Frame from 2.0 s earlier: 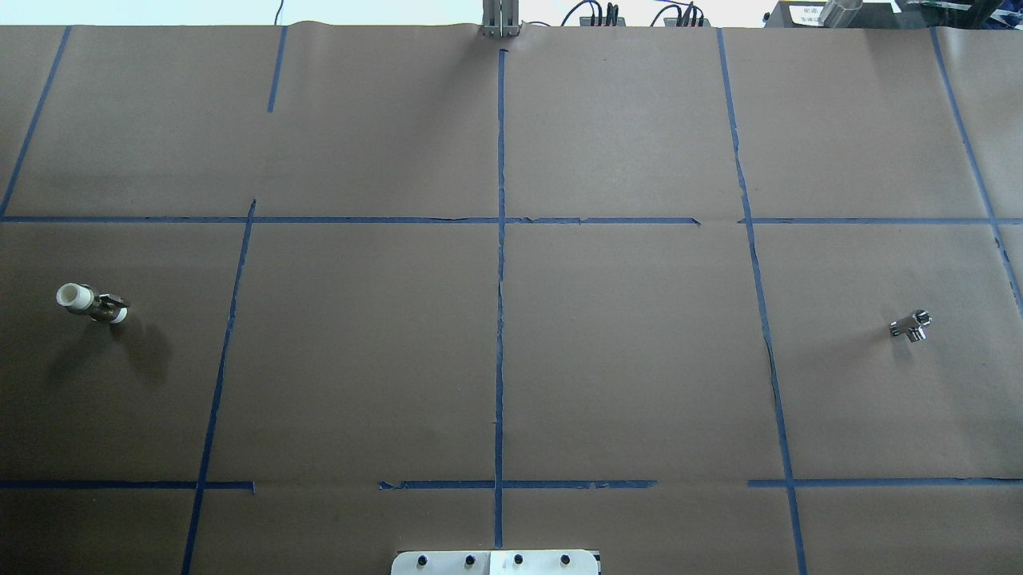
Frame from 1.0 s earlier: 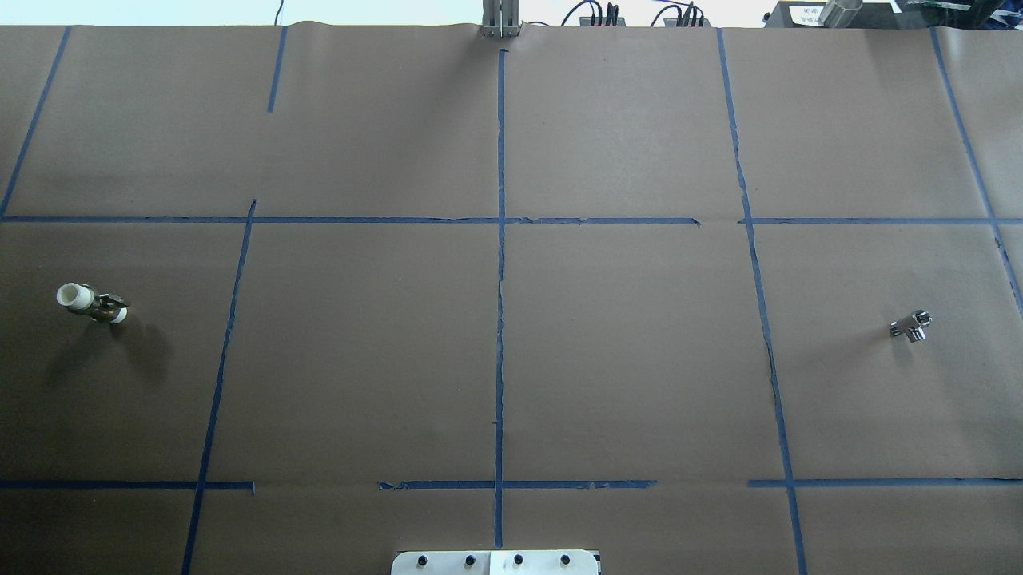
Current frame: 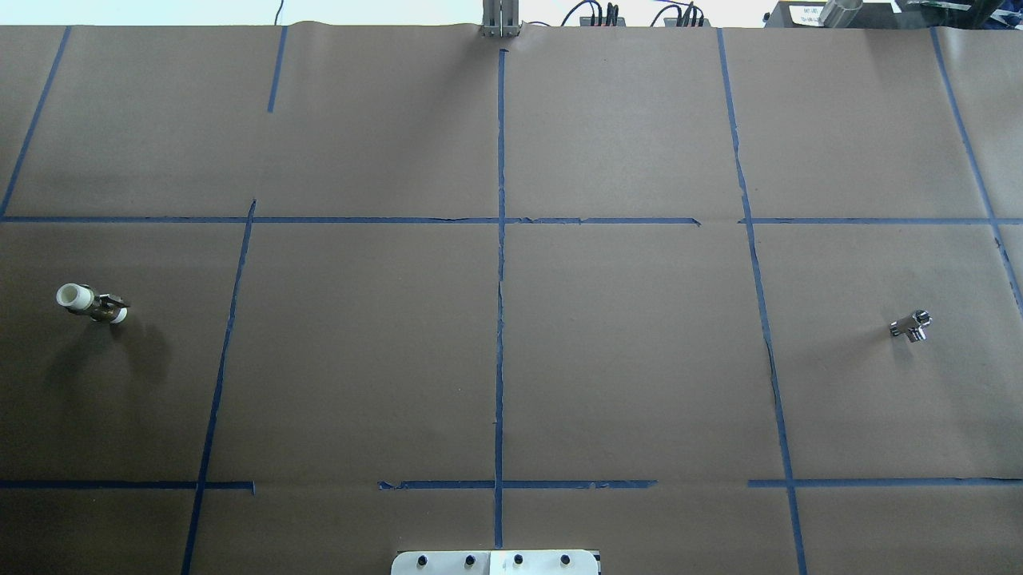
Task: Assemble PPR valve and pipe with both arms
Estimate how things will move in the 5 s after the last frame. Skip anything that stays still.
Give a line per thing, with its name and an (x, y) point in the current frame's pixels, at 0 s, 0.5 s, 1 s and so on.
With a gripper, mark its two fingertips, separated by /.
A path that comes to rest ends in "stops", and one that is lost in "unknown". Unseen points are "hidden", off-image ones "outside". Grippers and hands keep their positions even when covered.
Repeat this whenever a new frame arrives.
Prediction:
white PPR pipe fitting with metal middle: (93, 303) (93, 303) (93, 303) (93, 303) (100, 299) (151, 286) (282, 274) (401, 267) (489, 274) (498, 290) (499, 305)
robot's left gripper: outside/(18, 241) (29, 283)/(88, 286) (44, 291)/(104, 295) (52, 292)/(102, 295) (77, 288)/(101, 290) (108, 262)/(135, 262) (234, 253)/(259, 244) (396, 263)/(418, 249) (479, 271)/(499, 256) (485, 285)/(503, 270) (488, 303)/(507, 289)

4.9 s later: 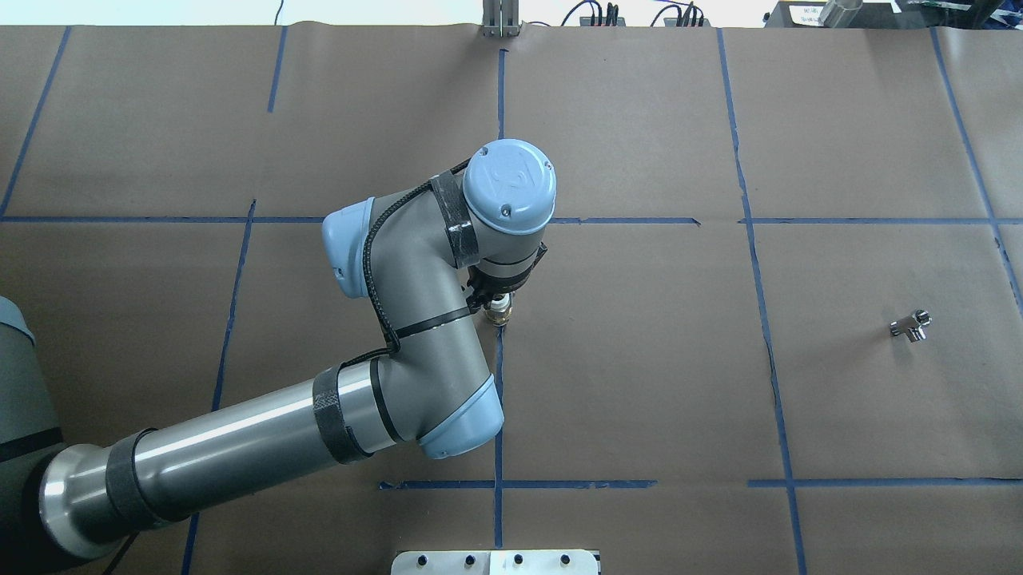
robot's left gripper: (487, 300)/(506, 286) (484, 304)/(504, 291) (456, 313)/(513, 284) (408, 315)/(473, 294) (279, 279)/(351, 282) (56, 204)/(123, 227) outside outside stops
robot's right gripper: outside outside outside outside outside outside outside (999, 283)/outside (935, 297)/(987, 280) (899, 311)/(949, 295) (889, 326)/(935, 310)

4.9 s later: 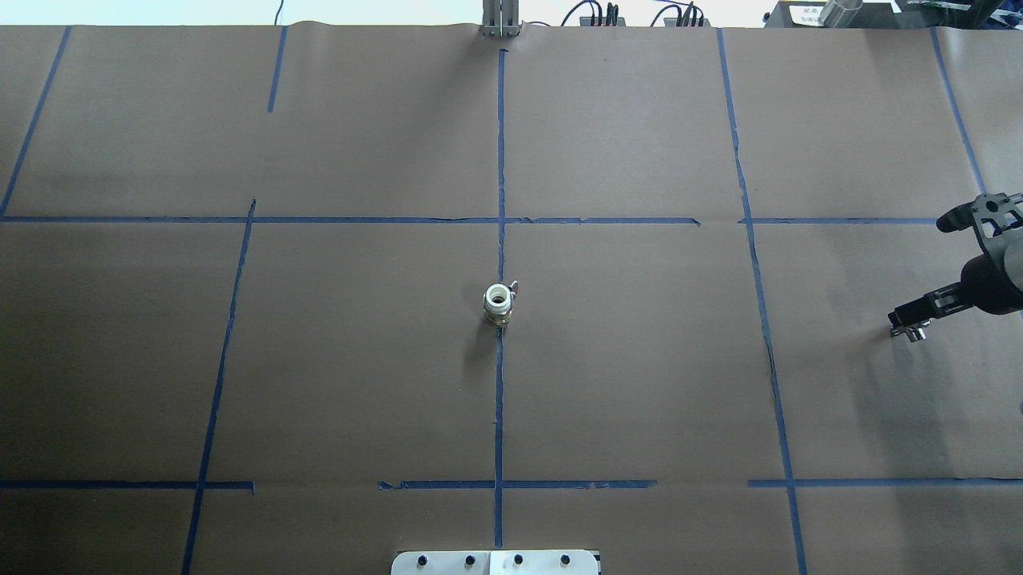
small chrome valve: (911, 326) (911, 326) (893, 309) (838, 265) (676, 251) (562, 269) (510, 285) (499, 294) stops
robot's right gripper: (890, 322)/(938, 306) (893, 329)/(925, 318) (892, 317)/(906, 312) (814, 261)/(830, 256) (668, 247)/(687, 244) (534, 271)/(554, 269) (483, 278)/(503, 275) (484, 292)/(504, 289) stops

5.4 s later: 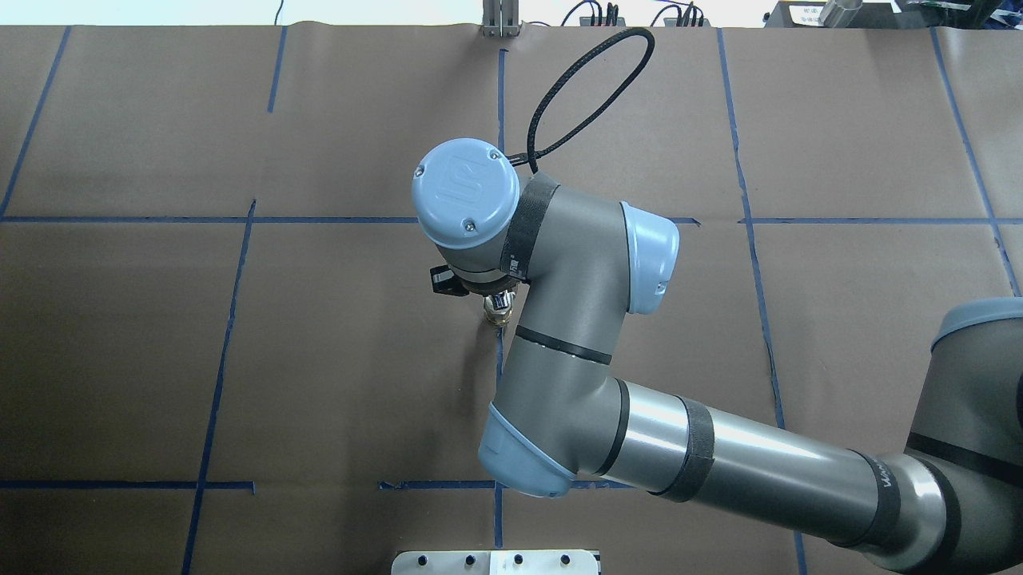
robot's right gripper: (485, 291)/(505, 287) (488, 289)/(507, 285) (487, 293)/(506, 289) (488, 299)/(506, 295) (488, 300)/(507, 296) (487, 301)/(508, 296) (478, 303)/(517, 294) (464, 287)/(528, 274) (521, 204)/(589, 192) (724, 143)/(782, 122) (959, 178)/(1003, 145)

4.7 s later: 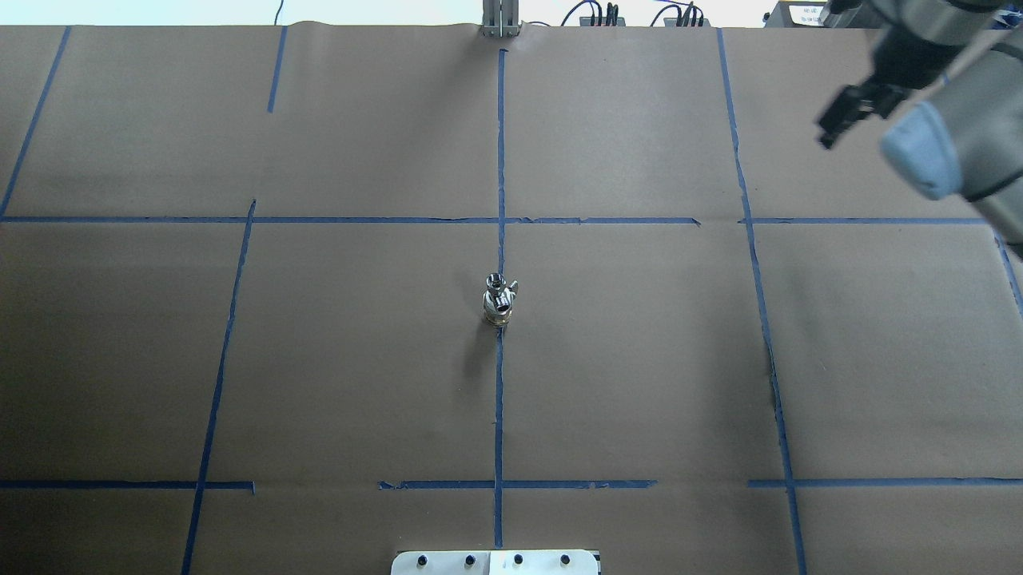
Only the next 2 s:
robot's right gripper: (819, 148)/(871, 121) outside outside outside outside

